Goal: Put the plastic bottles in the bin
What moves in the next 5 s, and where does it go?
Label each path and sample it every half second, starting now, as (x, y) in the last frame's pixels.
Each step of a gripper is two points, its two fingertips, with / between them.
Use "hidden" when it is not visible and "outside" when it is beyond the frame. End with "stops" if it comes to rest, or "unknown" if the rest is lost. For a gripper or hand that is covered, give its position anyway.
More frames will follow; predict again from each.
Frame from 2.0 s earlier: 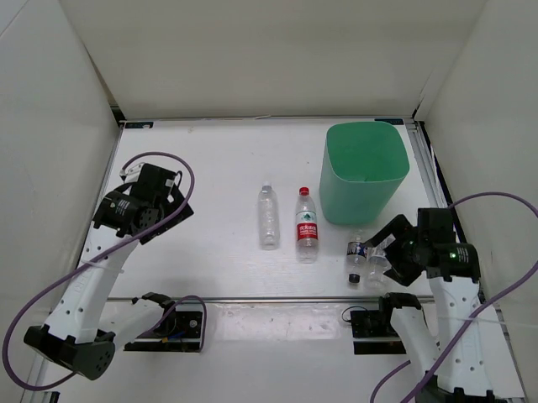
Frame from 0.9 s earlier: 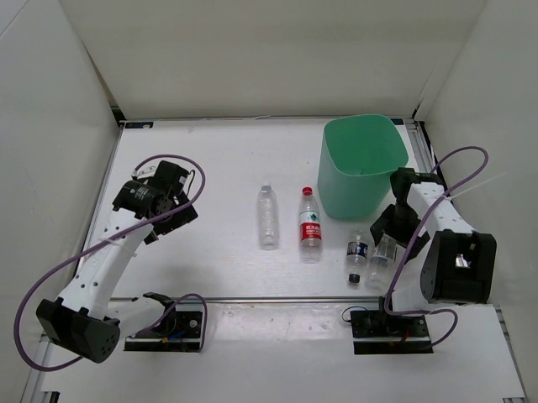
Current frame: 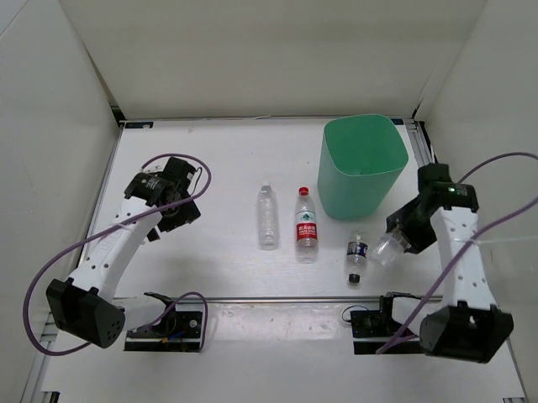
clear bottle with blue-white label: (398, 241) (427, 115) (374, 148) (359, 166) (353, 174) (353, 174) (353, 174) (353, 174) (353, 174) (353, 174) hidden
small bottle with black cap: (356, 256) (356, 256) (356, 256) (356, 256) (356, 256) (359, 257) (360, 258) (361, 259) (365, 256) (393, 172) (356, 164)
robot's left gripper: (158, 236)/(188, 221) (161, 235)/(191, 221) (165, 233)/(194, 220) (162, 231)/(193, 218) (166, 230)/(196, 216) (165, 231)/(195, 217) (162, 225)/(191, 208) (177, 224)/(206, 211) (178, 225)/(207, 213) (187, 224)/(216, 212) (217, 202)/(243, 194)
robot's right gripper: (390, 232)/(405, 250) (415, 114)/(430, 134) (377, 122)/(403, 143) (374, 211)/(398, 232) (355, 236)/(379, 256) (353, 250)/(370, 263) (368, 231)/(378, 238) (352, 254)/(374, 269) (356, 262)/(367, 270) (389, 171)/(401, 181) (359, 136)/(385, 152)

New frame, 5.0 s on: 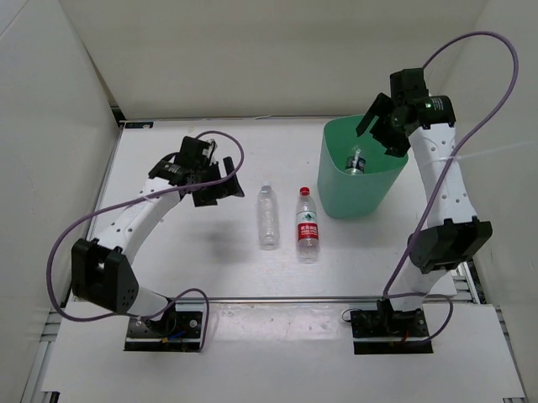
small bottle with black cap: (356, 164) (358, 174) (358, 175) (358, 175) (358, 175) (358, 175) (358, 175) (358, 175) (358, 175) hidden hidden
clear unlabeled bottle: (267, 216) (267, 216) (267, 180) (318, 147) (362, 139) (357, 157) (356, 164) stops
bottle with red label and cap: (307, 226) (309, 226) (309, 226) (309, 226) (309, 226) (307, 226) (307, 226) (302, 216) (287, 159) (337, 139) (368, 145)
robot's left gripper: (217, 202)/(243, 194) (254, 209)/(277, 206) (264, 185)/(279, 183) (323, 68)/(337, 69) (335, 110)/(358, 111) (286, 168)/(308, 168) (291, 211)/(313, 207) (300, 225)/(315, 222) (279, 165)/(294, 161) (335, 88)/(351, 88) (317, 119)/(347, 125)
robot's right gripper: (359, 136)/(385, 152) (361, 158)/(388, 173) (365, 165)/(395, 181) (379, 174)/(410, 192) (378, 188)/(408, 205) (371, 191)/(401, 207) (373, 192)/(403, 208) (376, 193)/(406, 209) (382, 193)/(414, 210) (390, 188)/(422, 207) (386, 182)/(418, 200)

